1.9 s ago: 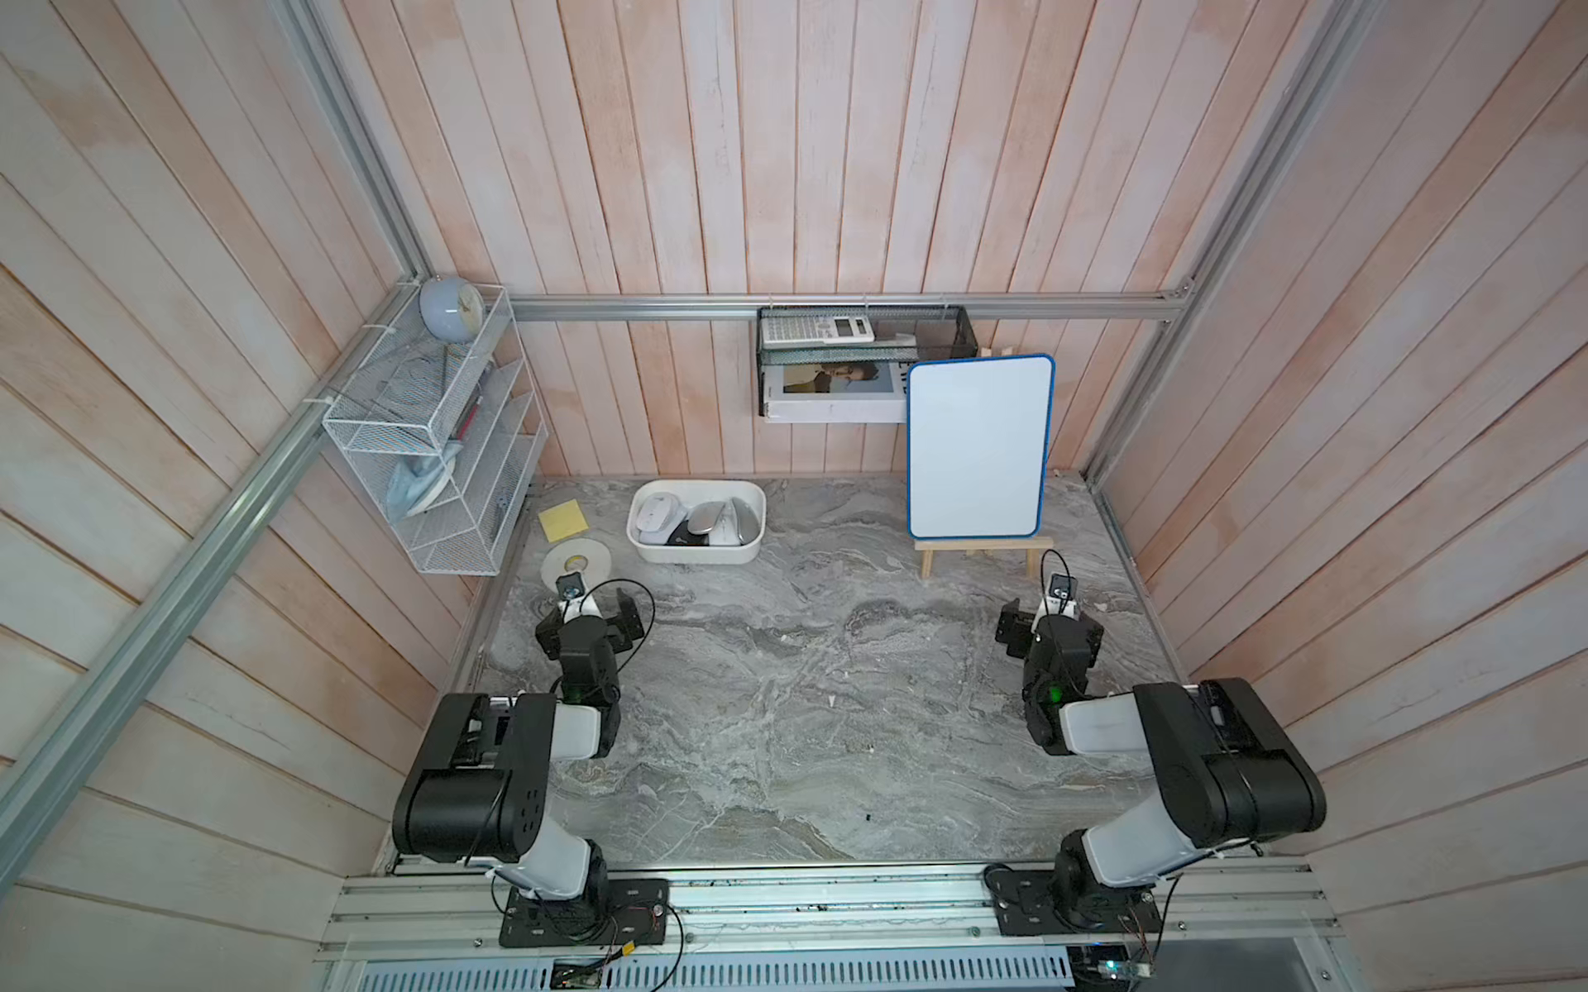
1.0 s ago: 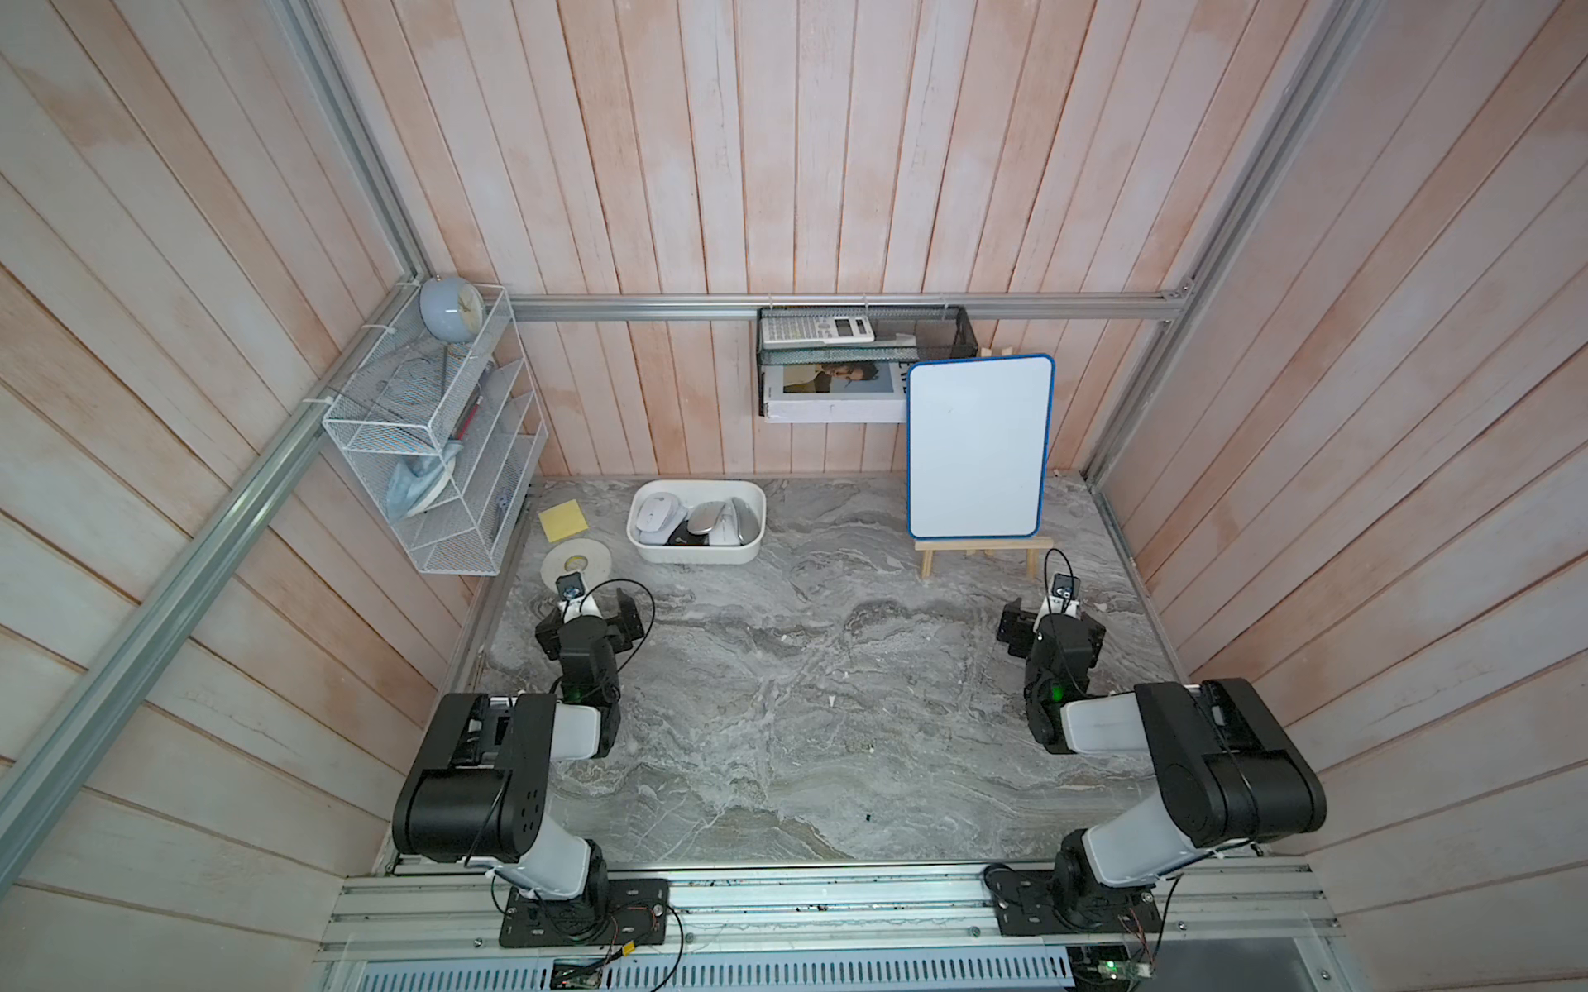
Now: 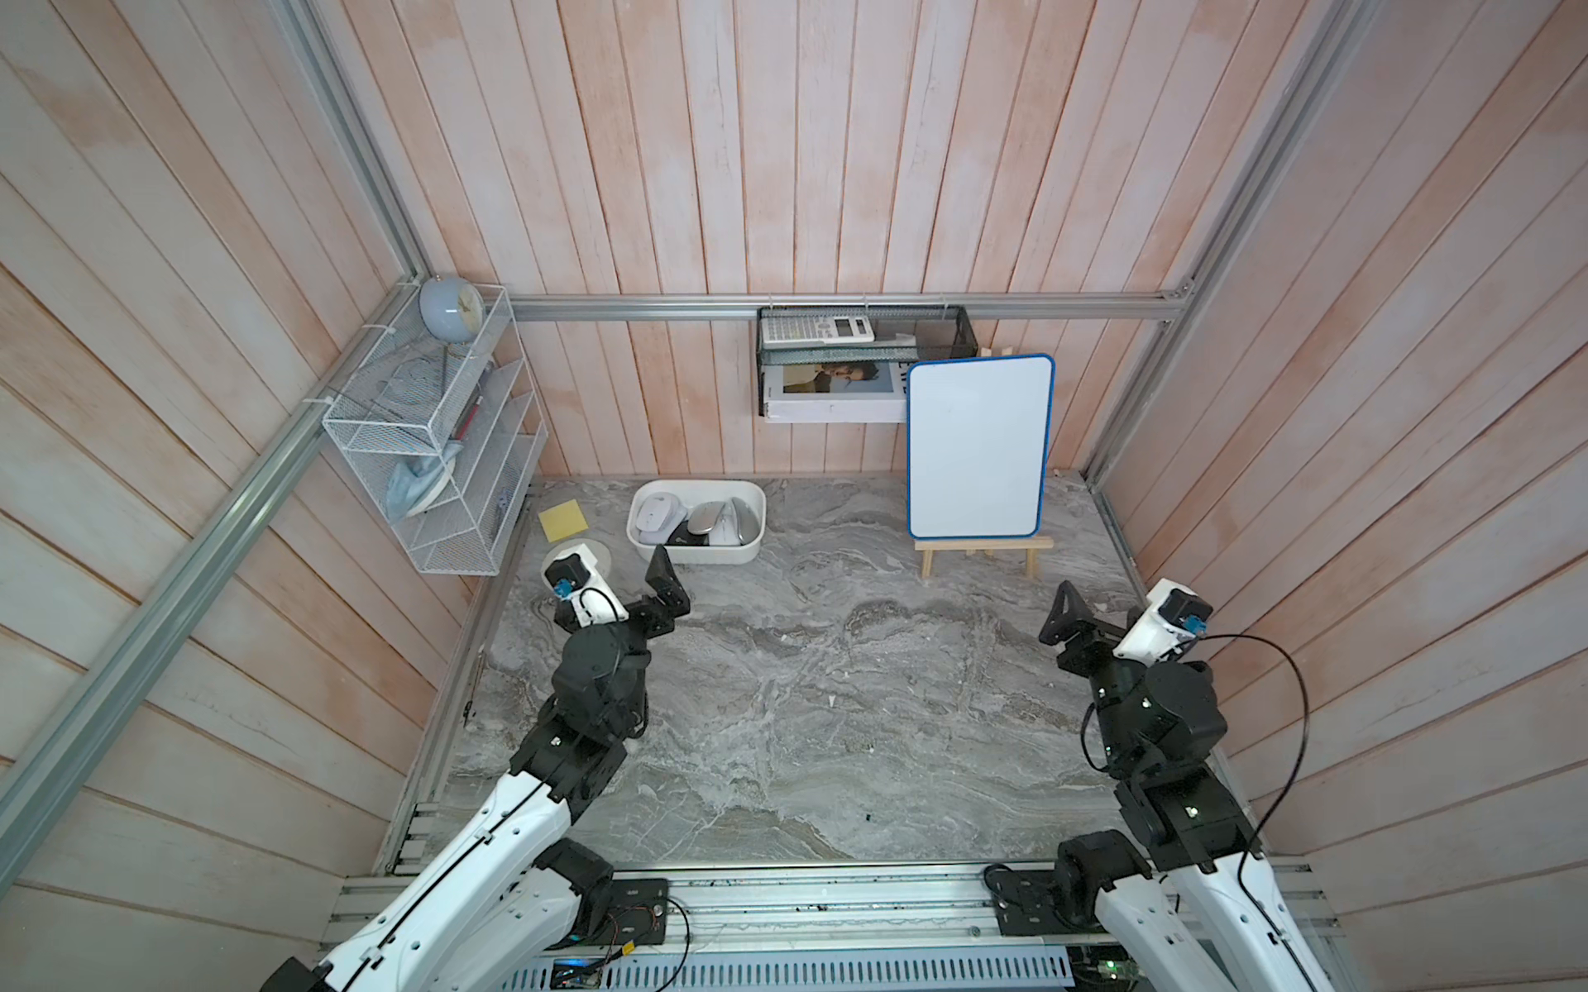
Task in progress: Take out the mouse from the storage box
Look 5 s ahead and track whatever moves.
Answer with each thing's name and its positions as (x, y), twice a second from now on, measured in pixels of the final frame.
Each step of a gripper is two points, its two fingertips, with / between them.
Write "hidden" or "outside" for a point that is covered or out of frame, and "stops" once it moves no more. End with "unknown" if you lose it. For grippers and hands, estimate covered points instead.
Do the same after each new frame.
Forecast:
white storage box: (697, 521) (697, 521) (697, 521) (697, 521) (698, 522) (714, 539) (735, 565) (762, 610) (767, 622) stops
silver mouse: (707, 518) (707, 518) (707, 518) (707, 518) (708, 520) (720, 540) (740, 566) (773, 611) (779, 625) stops
rounded white mouse: (658, 516) (658, 516) hidden hidden hidden hidden (715, 538) (746, 579) (749, 590) stops
black mouse: (685, 533) (685, 533) hidden hidden hidden hidden (710, 576) (736, 617) (739, 630) stops
slim grey mouse: (744, 521) (744, 521) (744, 521) (744, 521) (745, 523) (749, 555) (761, 594) (789, 647) (794, 662) stops
flat white mouse: (724, 528) (724, 528) (724, 528) (724, 528) (725, 530) (730, 554) (743, 585) (772, 635) (777, 650) stops
robot's left gripper: (597, 572)/(663, 550) (593, 629)/(649, 591) (640, 577)/(689, 540) (648, 569)/(677, 541) (654, 563)/(675, 541) (663, 553)/(671, 544) (675, 571)/(679, 568) (707, 622)/(711, 618) (653, 626)/(698, 601) (674, 566)/(725, 546) (709, 589)/(757, 572)
robot's right gripper: (1063, 583)/(1129, 607) (1075, 638)/(1140, 672) (1036, 654)/(1099, 683) (1020, 660)/(1080, 687) (1010, 659)/(1069, 684) (1008, 658)/(1067, 683) (1007, 658)/(1066, 683) (1006, 660)/(1065, 685) (961, 662)/(1019, 677) (867, 669)/(924, 674) (823, 675)/(878, 679)

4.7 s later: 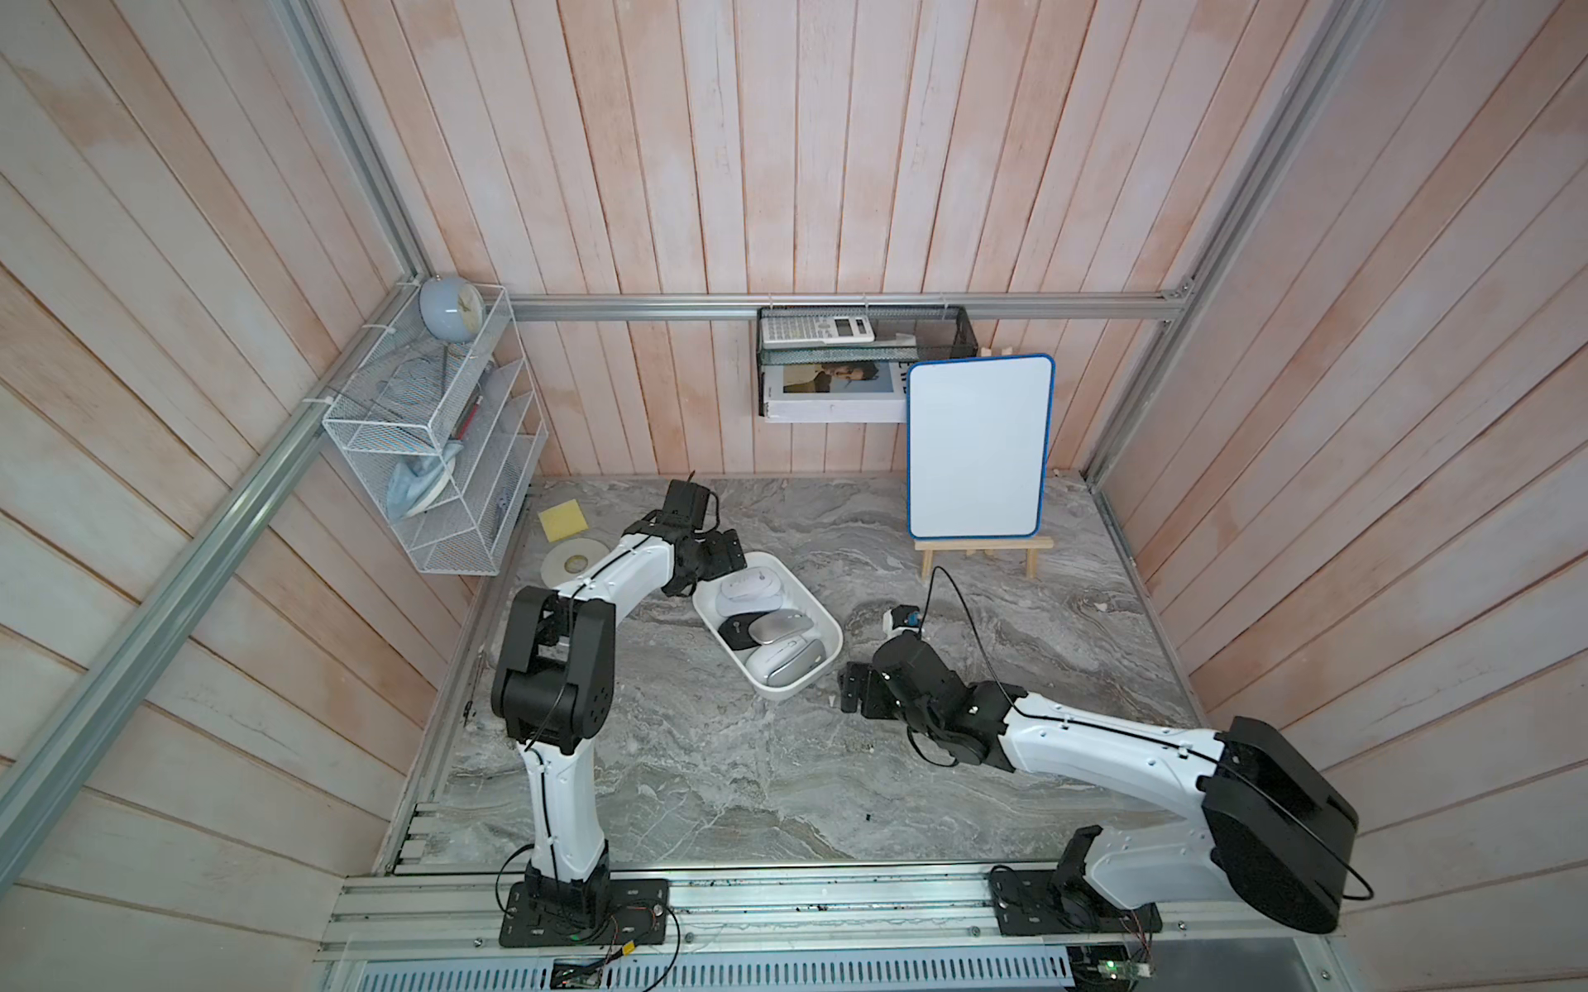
white storage box: (767, 622) (776, 628) (785, 634) (794, 638) (808, 639) (824, 637) stops
silver mouse: (779, 625) (788, 630) (798, 634) (807, 638) (821, 638) (832, 632) stops
rounded white mouse: (749, 590) (755, 595) (761, 600) (767, 603) stops
black mouse: (739, 630) (750, 635) (760, 641) (770, 645) (786, 649) (804, 652) stops
slim grey mouse: (794, 662) (804, 669) (814, 675) (824, 680) (846, 673) (876, 657) (877, 654) stops
flat white mouse: (777, 650) (787, 655) (797, 661) (807, 665) (827, 663) (851, 655) stops
robot's left gripper: (691, 576)/(740, 558) (720, 609)/(763, 593) (710, 627)/(753, 608) (722, 593)/(763, 573) (739, 614)/(780, 596) (743, 638)/(786, 618) (730, 634)/(774, 612) (747, 617)/(790, 595) stops
robot's right gripper: (840, 675)/(896, 678) (821, 671)/(876, 675) (830, 673)/(883, 684) (817, 681)/(868, 692) (824, 658)/(871, 677) (858, 623)/(903, 646) (853, 643)/(897, 665) (847, 605)/(890, 627) (861, 625)/(904, 649) (845, 649)/(882, 678) (856, 621)/(889, 654)

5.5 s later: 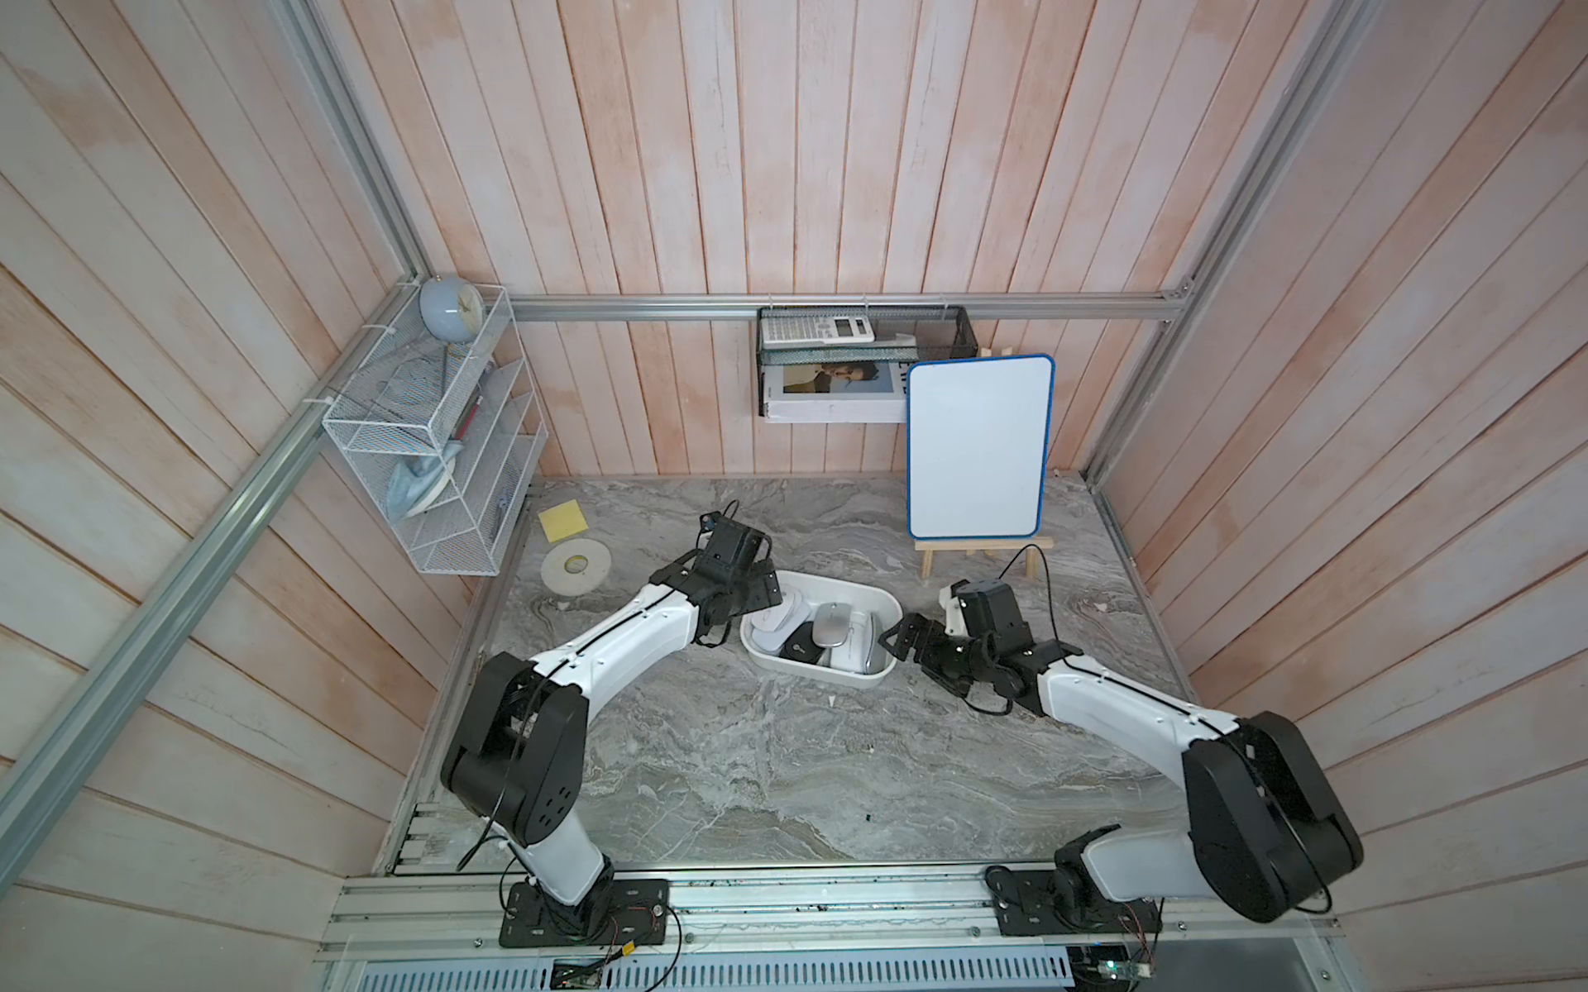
silver mouse: (831, 625) (831, 625) (831, 625) (831, 625) (831, 625) (831, 625) hidden hidden hidden (690, 618) (690, 618)
robot's left gripper: (719, 598)/(772, 584) (796, 599)/(856, 605) (798, 613)/(856, 621) (805, 627)/(857, 634) (813, 626)/(851, 629) (817, 625)/(853, 628) (808, 622)/(845, 626) (745, 617)/(784, 614) (683, 624)/(719, 615) stops
robot's right gripper: (880, 640)/(921, 666) (921, 651)/(975, 661) stops

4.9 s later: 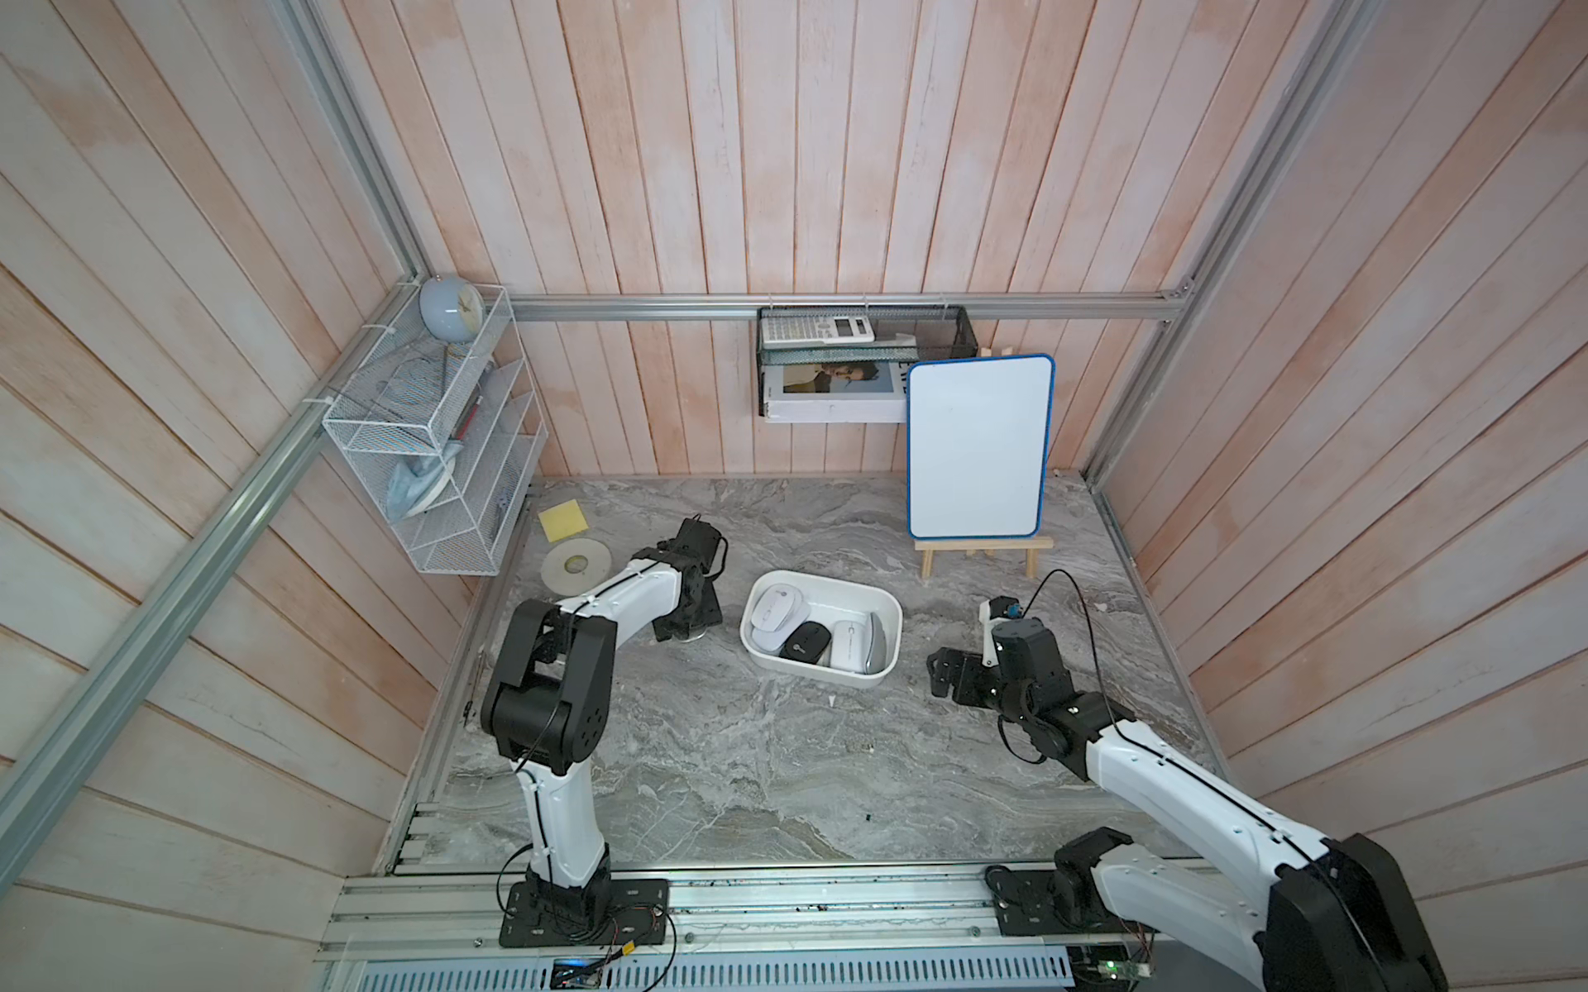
robot's left gripper: (673, 627)/(707, 617) (673, 631)/(715, 618) (651, 648)/(701, 629) (622, 678)/(672, 653) (610, 663)/(660, 634) (610, 661)/(660, 632) (612, 661)/(662, 632) (619, 662)/(669, 632) stops
robot's right gripper: (929, 660)/(983, 669) (923, 659)/(978, 667) (911, 642)/(968, 650) (825, 608)/(883, 609) (774, 602)/(829, 604) (765, 609)/(813, 616) (755, 604)/(794, 614) (753, 599)/(786, 610) stops

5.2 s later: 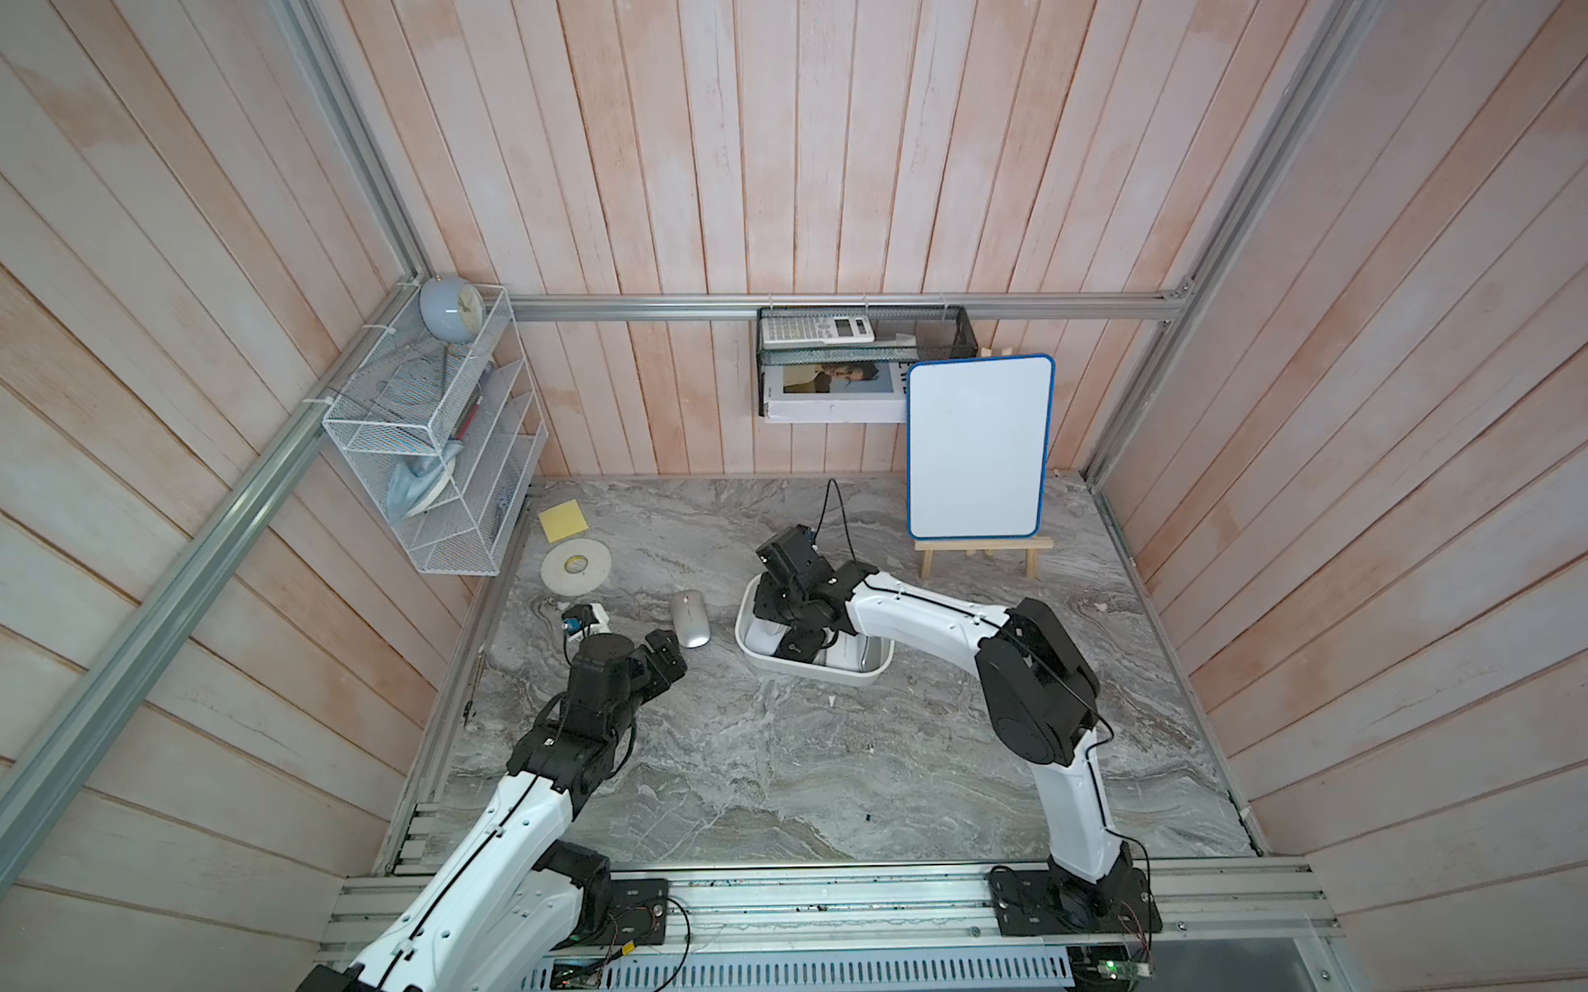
robot's left gripper: (624, 665)/(673, 635) (607, 662)/(657, 631) (574, 672)/(626, 636) (552, 683)/(604, 643) (531, 696)/(583, 651) stops
robot's right gripper: (757, 601)/(775, 606) (748, 609)/(766, 613) (726, 633)/(745, 636) (697, 665)/(717, 666) (679, 693)/(700, 692) (667, 704)/(687, 704) (665, 704)/(687, 704) (666, 699)/(699, 700) (679, 697)/(730, 699) (697, 694)/(757, 694) (710, 698)/(771, 696)

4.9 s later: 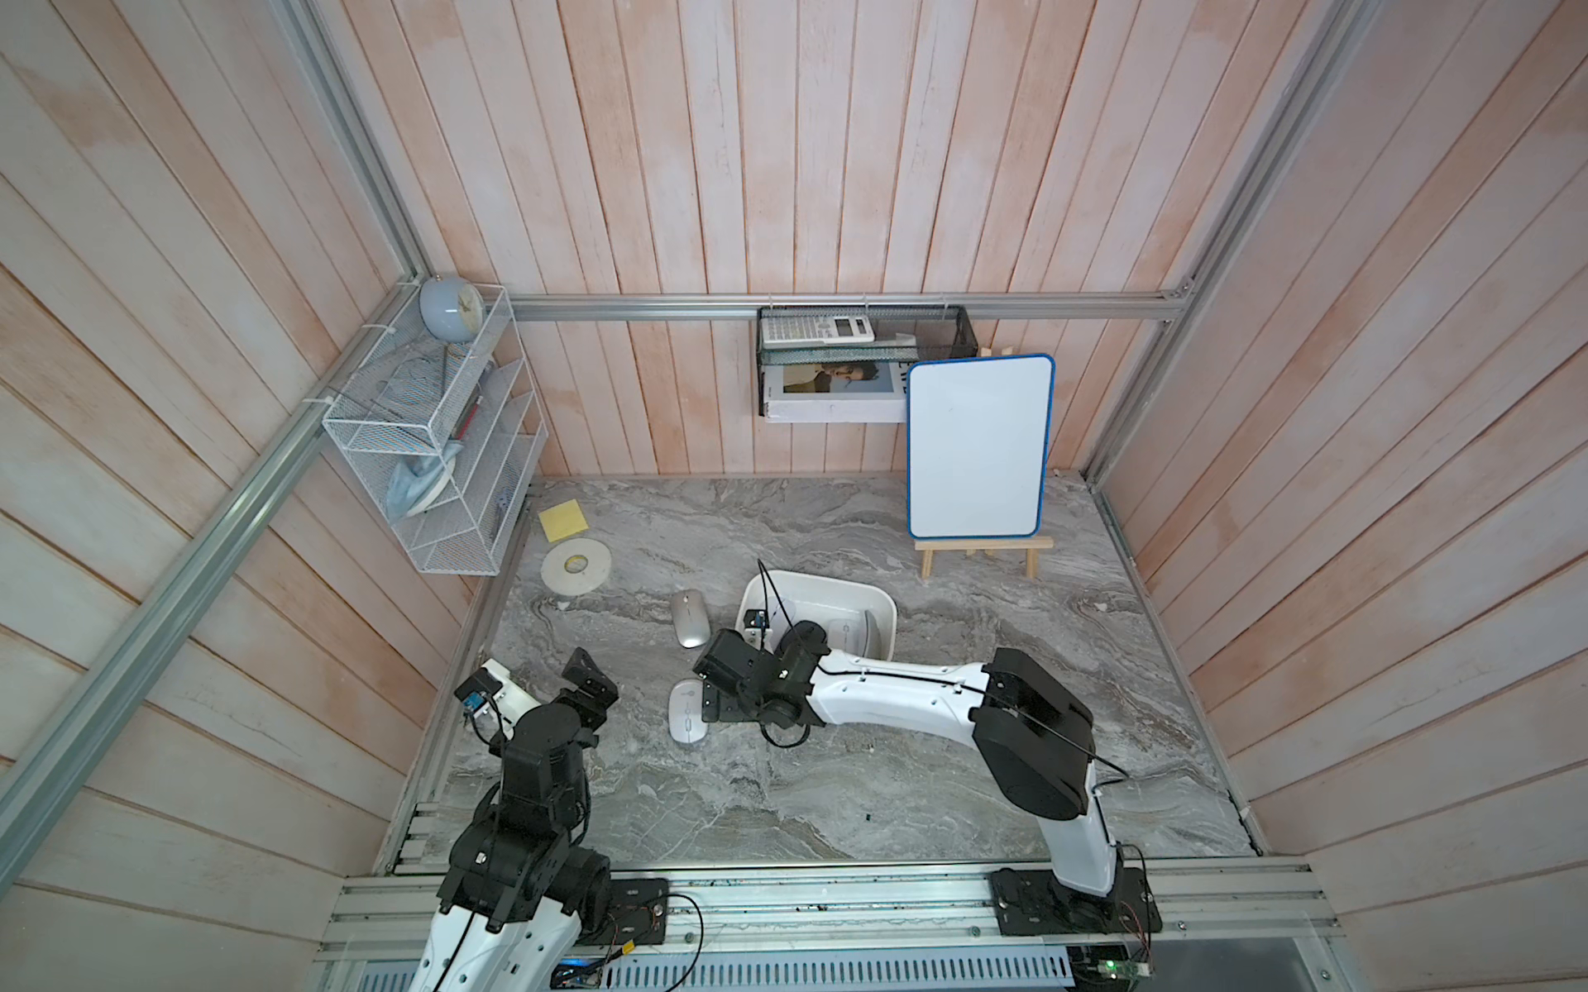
robot's left gripper: (530, 700)/(583, 652) (566, 684)/(621, 645) (680, 643)/(739, 625) (779, 634)/(841, 630) (819, 641)/(869, 639) (847, 642)/(886, 641) (857, 646)/(883, 645) (864, 642)/(884, 641) (866, 640)/(882, 639) (866, 636)/(882, 635) (857, 624)/(873, 622)
robot's right gripper: (710, 697)/(771, 696) (739, 660)/(804, 656) (866, 649)/(932, 653) (962, 655)/(1029, 669) (968, 676)/(1034, 686) stops

